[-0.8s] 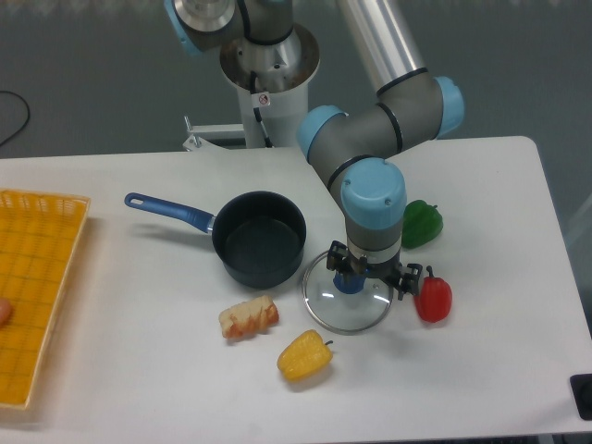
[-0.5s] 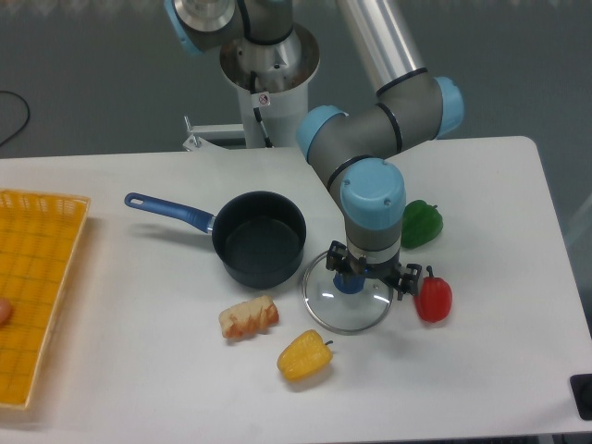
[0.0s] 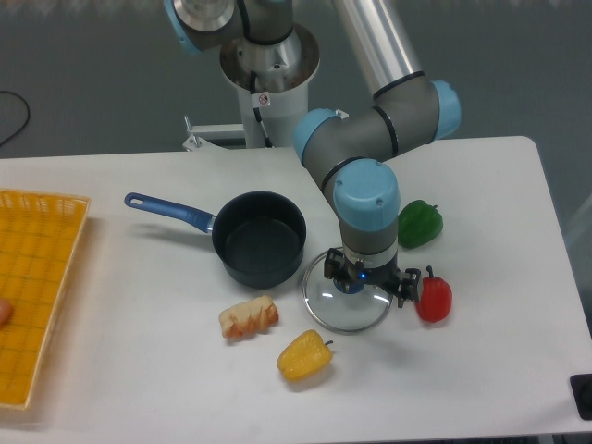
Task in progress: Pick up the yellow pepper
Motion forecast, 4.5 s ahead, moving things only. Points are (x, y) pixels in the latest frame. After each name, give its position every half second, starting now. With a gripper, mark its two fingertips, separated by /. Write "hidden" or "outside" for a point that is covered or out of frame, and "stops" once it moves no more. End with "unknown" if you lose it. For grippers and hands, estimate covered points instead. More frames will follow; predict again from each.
yellow bell pepper: (304, 356) (304, 356) (304, 356) (304, 356) (304, 356) (304, 356) (304, 356) (302, 356) (305, 354) (315, 335)
gripper: (399, 303)/(349, 290) (395, 312)/(344, 301) (380, 329)/(333, 309) (351, 343)/(309, 317) (341, 355)/(300, 327) (336, 362)/(295, 334) (336, 365)/(294, 338) (325, 363)/(296, 344) (324, 359)/(303, 345) (335, 339)/(314, 326)

